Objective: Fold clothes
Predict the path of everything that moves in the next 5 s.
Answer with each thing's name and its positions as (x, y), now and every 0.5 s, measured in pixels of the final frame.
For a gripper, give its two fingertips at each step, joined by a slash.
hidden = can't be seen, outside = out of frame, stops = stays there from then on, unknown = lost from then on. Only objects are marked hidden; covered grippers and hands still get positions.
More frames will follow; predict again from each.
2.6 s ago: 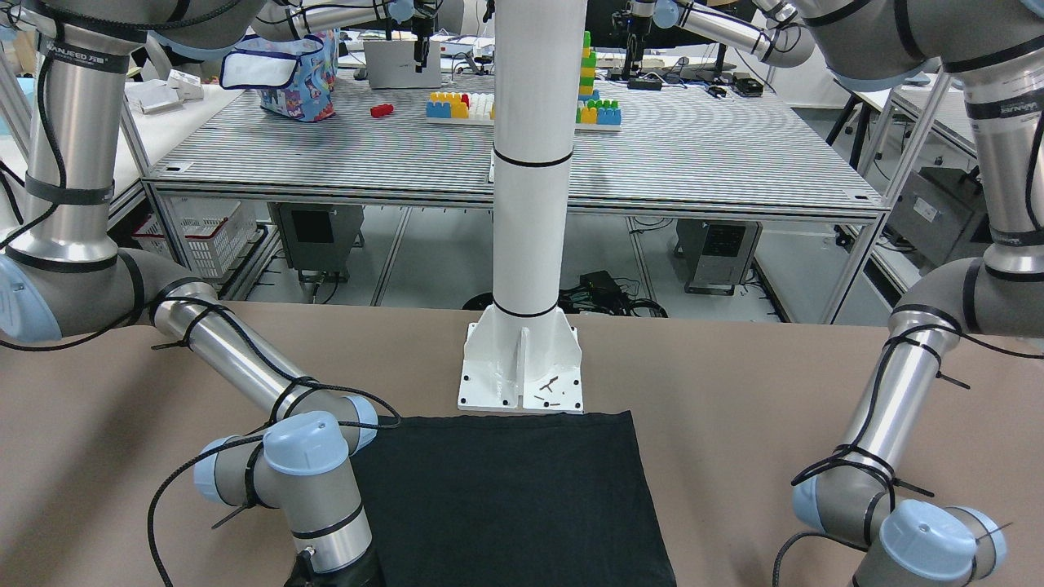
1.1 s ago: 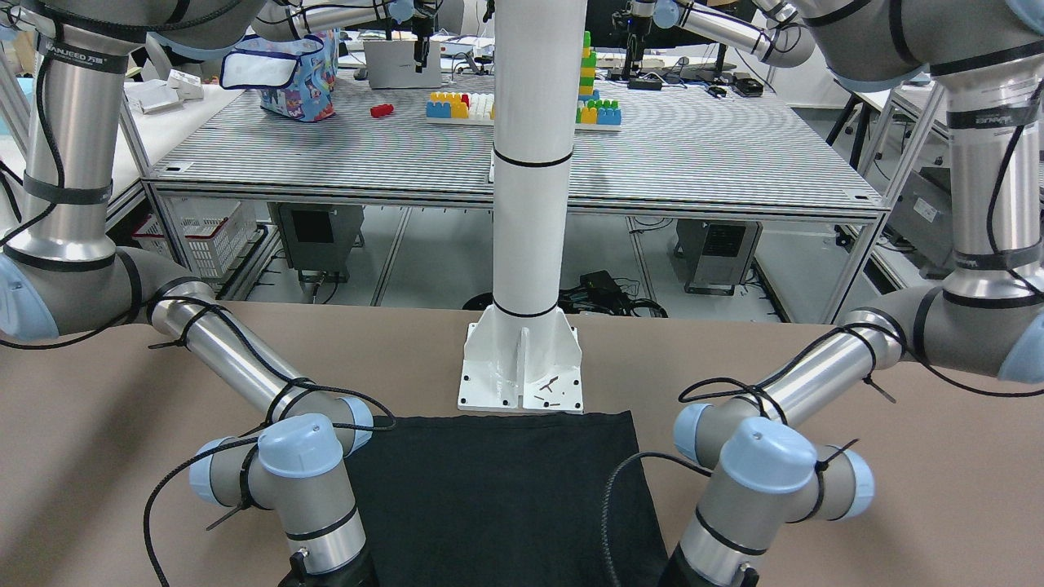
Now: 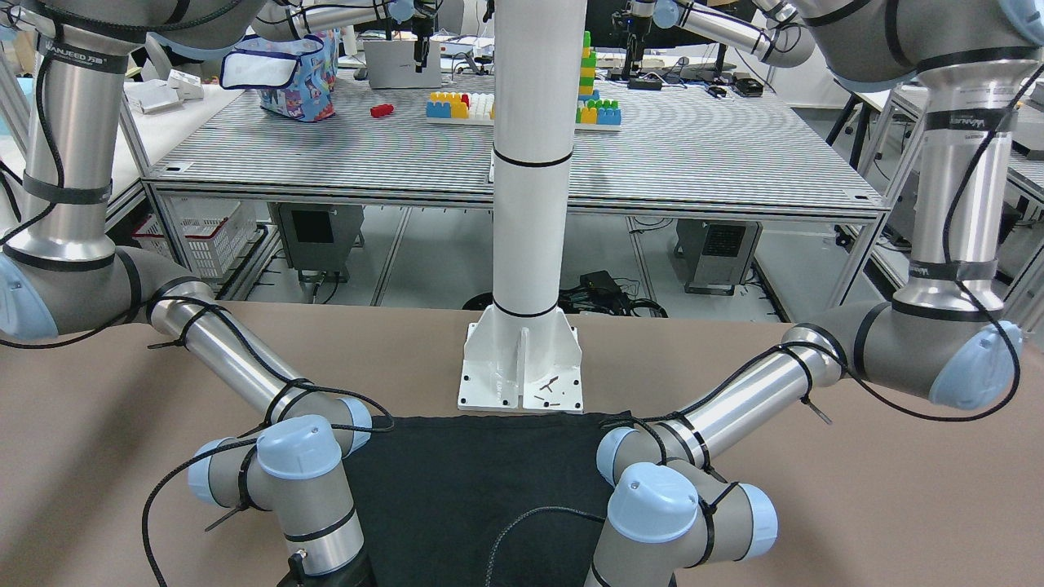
left gripper: outside outside outside (329, 496)/(380, 501) (314, 461)/(354, 462) (307, 432)/(335, 428) (321, 422)/(337, 417) (332, 417)/(342, 413) (342, 411)/(347, 410) (350, 402)/(355, 401) (353, 399)/(358, 397)
right gripper: outside outside outside (631, 550)/(686, 570) (625, 533)/(681, 551) (620, 521)/(676, 538) (618, 524)/(674, 540) (623, 522)/(676, 534) (626, 511)/(674, 520) (626, 450)/(659, 458) (627, 416)/(649, 421)

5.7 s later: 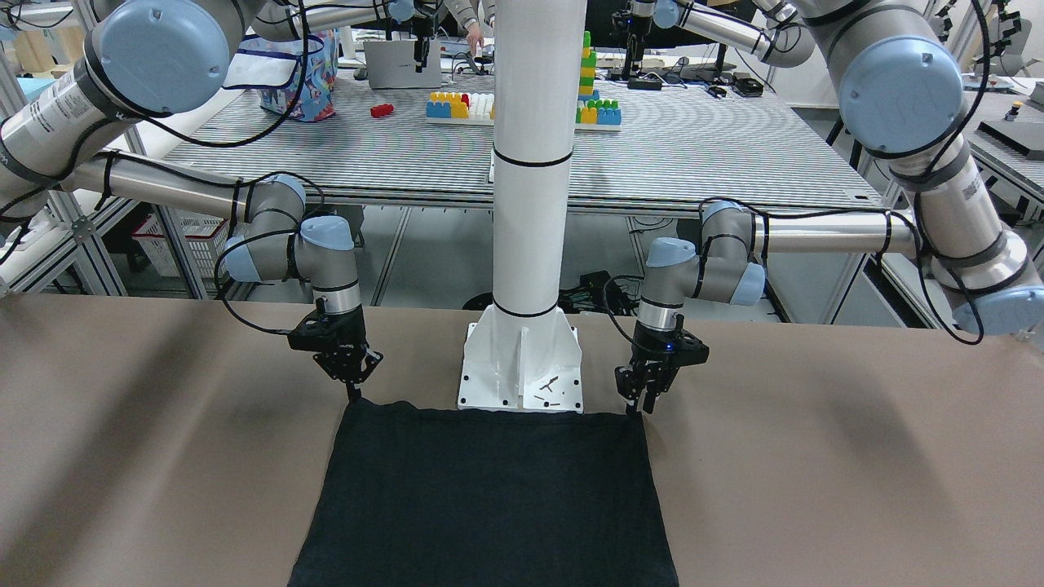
black cloth garment: (488, 502) (488, 502) (488, 500) (488, 498) (486, 501) (492, 524) (500, 554) (504, 576) (498, 582) hidden hidden
left gripper: (351, 401)/(356, 400) (351, 401)/(356, 400) (351, 398)/(356, 396) (351, 393)/(356, 392) (336, 433)/(342, 431) outside outside outside outside outside outside
right gripper: (631, 413)/(646, 413) (637, 414)/(643, 415) (641, 407)/(646, 408) (646, 397)/(650, 399) (647, 415)/(652, 417) (671, 464)/(677, 465) (704, 523)/(710, 525) (726, 563)/(732, 564) outside outside outside

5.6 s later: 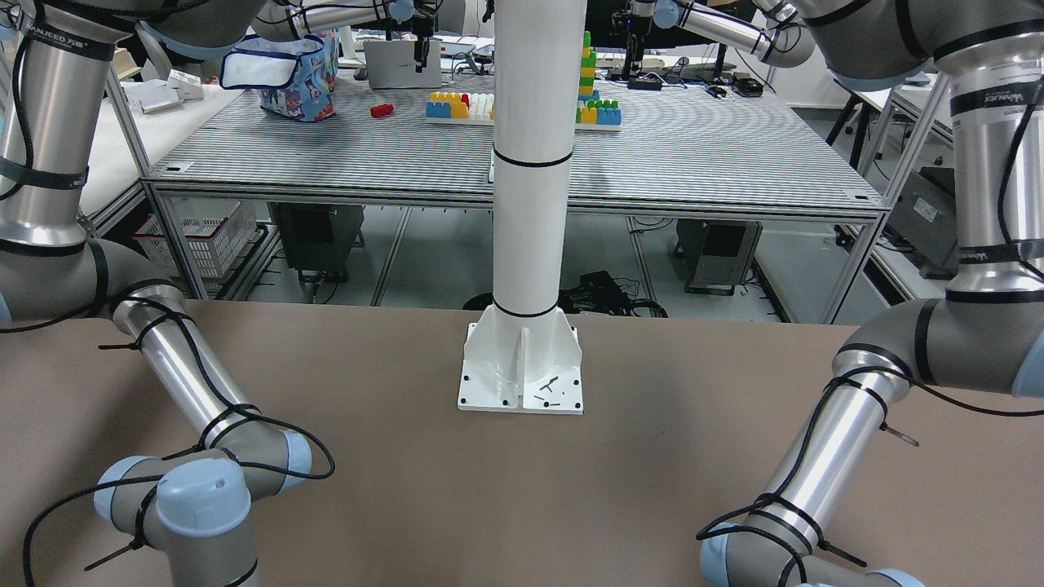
black cloth garment: hidden hidden hidden hidden hidden (429, 528) (434, 524) (441, 519) (448, 514) stops
left gripper: outside outside outside outside outside (401, 417)/(406, 414) (397, 428)/(415, 423) (392, 441)/(427, 434) (387, 454)/(438, 445) (376, 476)/(432, 468) (362, 503)/(418, 497)

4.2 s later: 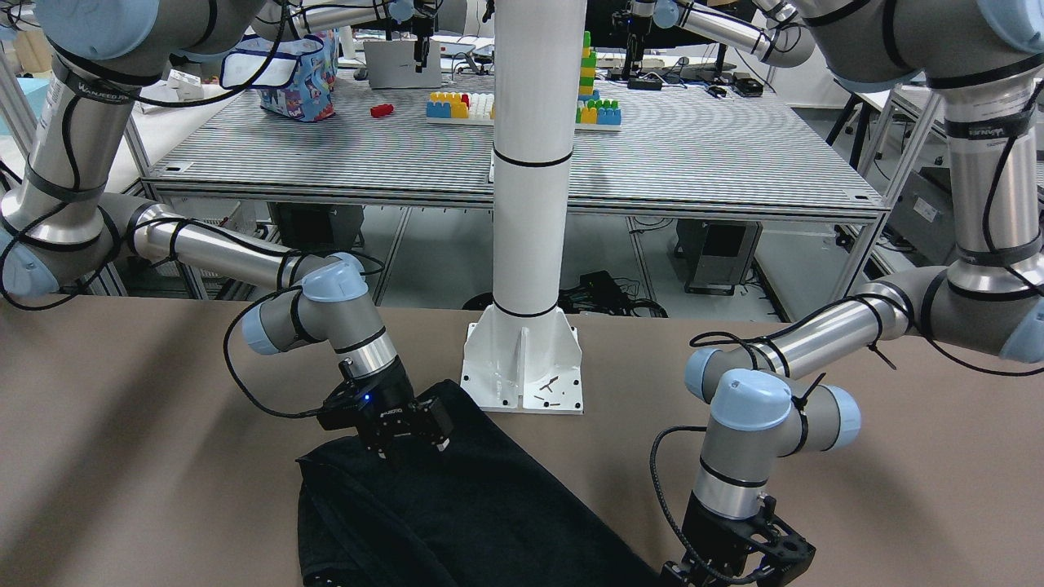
black cloth garment: (450, 512) (450, 512) (450, 512) (459, 514) (473, 518) (481, 525) (484, 535) (486, 538) (492, 539) stops
left gripper: (385, 458)/(442, 448) (371, 485)/(428, 477) (358, 512)/(413, 506) (353, 522)/(408, 513) (354, 523)/(408, 507) (355, 524)/(409, 505) (358, 525)/(412, 507) (374, 526)/(428, 510) (426, 497)/(458, 489) (440, 485)/(465, 479) (435, 484)/(461, 477)

